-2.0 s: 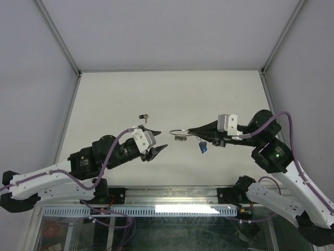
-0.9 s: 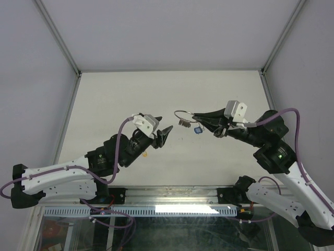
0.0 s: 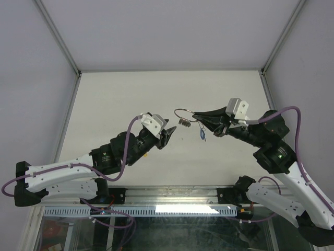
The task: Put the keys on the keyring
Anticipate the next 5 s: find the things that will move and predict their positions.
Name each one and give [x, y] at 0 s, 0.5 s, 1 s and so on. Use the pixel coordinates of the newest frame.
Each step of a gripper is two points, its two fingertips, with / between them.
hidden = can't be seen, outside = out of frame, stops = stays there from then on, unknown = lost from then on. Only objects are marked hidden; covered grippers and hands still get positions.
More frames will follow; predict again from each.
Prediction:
large metal keyring with clips: [186, 117] [186, 116] [186, 116] [185, 115] [185, 115] [184, 115] [185, 114] [184, 115] [182, 117] [177, 121] [163, 120]
key with blue tag: [202, 135] [203, 136] [199, 133] [200, 134] [200, 134] [199, 135] [197, 131] [198, 132] [198, 136] [193, 140] hidden
robot's left gripper: [169, 120]/[176, 126] [173, 119]/[179, 124] [175, 119]/[179, 123] [177, 118]/[179, 121] [178, 118]/[180, 120] [179, 118]/[180, 119] [178, 117]/[179, 118] [173, 114]/[174, 114] [169, 111]/[169, 112] [162, 113]/[163, 113] [160, 110]/[160, 110]
robot's right gripper: [193, 113]/[193, 113] [193, 113]/[193, 113] [193, 112]/[193, 112] [193, 111]/[193, 111] [193, 111]/[193, 111] [192, 112]/[192, 112] [192, 111]/[192, 111] [192, 111]/[192, 111] [189, 113]/[189, 113] [182, 118]/[182, 118] [181, 124]/[182, 121]

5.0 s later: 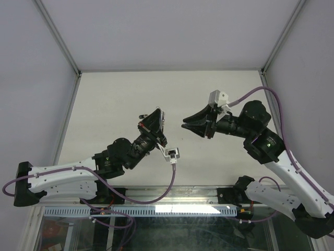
large metal keyring with clips: [162, 120] [166, 121] [166, 120] [167, 121] [169, 123] [170, 122] [169, 122] [170, 120] [173, 114] [177, 109] [179, 113]
key with blue tag: hidden [180, 128] hidden hidden [172, 142] [176, 137] [171, 140] hidden hidden [176, 123] [180, 127]
robot's left gripper: [160, 110]/[160, 110] [161, 110]/[161, 110] [164, 111]/[164, 111] [165, 111]/[165, 111] [165, 111]/[165, 111] [165, 111]/[165, 111] [166, 111]/[166, 111] [165, 110]/[165, 110] [166, 108]/[165, 111] [152, 95]/[165, 111] [164, 102]/[175, 121]
robot's right gripper: [182, 124]/[182, 121] [180, 120]/[182, 114] [169, 114]/[171, 111] [168, 112]/[169, 109] [167, 113]/[169, 111] [168, 114]/[171, 112] [167, 115]/[169, 114] [167, 114]/[167, 114] [168, 111]/[168, 111] [178, 108]/[178, 108] [185, 108]/[185, 108]

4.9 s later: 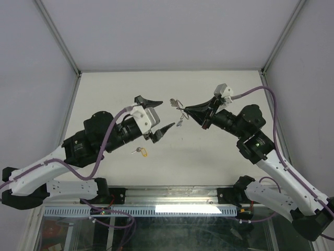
large metal keyring with clips: [180, 108] [177, 146] [175, 154] [175, 155] [175, 155] [175, 155] [175, 155] [175, 155] [174, 154] [170, 145] [176, 146]
key with blue tag: [180, 123] [182, 148] [175, 166] [174, 168] [174, 168] [174, 168] [174, 168] [174, 168] [173, 165] [162, 145] [174, 158]
robot's left gripper: [163, 103]/[174, 122] [162, 104]/[170, 121] [158, 111]/[169, 123] [149, 120]/[166, 128] [139, 124]/[157, 129] [135, 122]/[152, 127] [134, 122]/[152, 127] [134, 122]/[152, 127] [132, 121]/[151, 127] [142, 116]/[155, 126] [162, 128]/[172, 145]
robot's right gripper: [185, 108]/[185, 108] [186, 111]/[186, 111] [189, 114]/[192, 112] [182, 131]/[190, 128] [179, 141]/[185, 140] [167, 150]/[172, 148] [171, 152]/[174, 151] [172, 152]/[173, 151] [173, 148]/[173, 148] [176, 144]/[176, 144] [181, 141]/[181, 141]

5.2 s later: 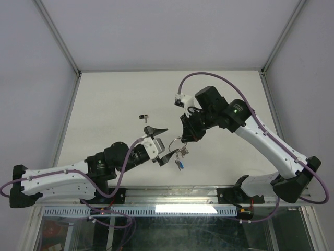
large metal keyring with clips: [178, 146] [179, 144] [181, 147] [182, 148] [181, 147] [180, 144] [179, 139] stops
key with blue tag: [180, 165] [173, 146] hidden hidden hidden hidden hidden hidden hidden hidden hidden
robot's left gripper: [168, 129]/[178, 148] [175, 133]/[182, 149] [180, 137]/[183, 146] [183, 143]/[183, 144] [182, 142]/[182, 143] [176, 136]/[177, 137] [176, 132]/[177, 133] [177, 132]/[178, 133] [176, 130]/[177, 131] [175, 128]/[180, 134] [175, 130]/[180, 135]
robot's right gripper: [183, 140]/[183, 140] [184, 144]/[184, 144] [184, 146]/[184, 146] [185, 148]/[185, 148] [184, 144]/[185, 143] [190, 131]/[197, 125] [183, 130]/[188, 126] [180, 130]/[183, 128] [179, 130]/[180, 130] stops

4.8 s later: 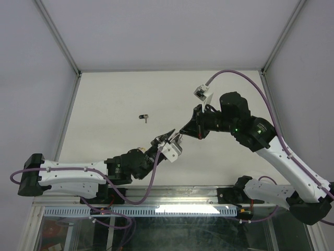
robot's right gripper: [180, 131]/[180, 131] [180, 132]/[180, 132] [180, 133]/[180, 133] [180, 133]/[180, 133] [181, 132]/[183, 129] [180, 128]/[184, 125] [178, 129]/[180, 128] [178, 129]/[178, 129] [178, 129]/[178, 129] [178, 129]/[178, 129] [183, 127]/[185, 125]

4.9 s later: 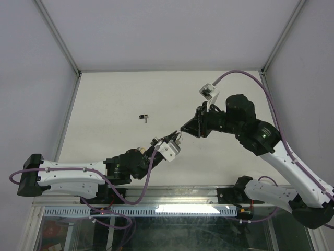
large metal keyring with clips: [177, 138] [171, 132] [144, 117] [130, 117] [127, 121] [123, 121] [121, 121] [119, 120] [120, 120] [123, 121] [143, 122]
key with blue tag: hidden [172, 151] [140, 134] [130, 138] [132, 138] [125, 139] [123, 140] hidden [126, 137] [131, 141] [146, 140]
key with yellow tag: [141, 152] hidden [141, 152] [141, 152] [141, 152] [141, 152] [141, 152] [141, 152] [141, 152] [144, 150] [161, 134]
robot's left gripper: [178, 132]/[178, 133] [171, 122]/[171, 123] [142, 108]/[143, 108] [126, 108]/[127, 109] [121, 111]/[122, 111] [118, 111]/[119, 112] [117, 112]/[118, 112] [117, 112]/[118, 112] [116, 112]/[117, 112] [117, 112]/[118, 113] [142, 114]/[143, 115]
robot's right gripper: [181, 128]/[183, 126] [187, 122]/[190, 120] [175, 137]/[179, 134] [153, 149]/[154, 144] [139, 147]/[139, 142] [142, 150]/[141, 146] [141, 149]/[140, 145] [141, 148]/[140, 145] [140, 149]/[140, 148] [145, 147]/[145, 147] [161, 134]/[161, 134]

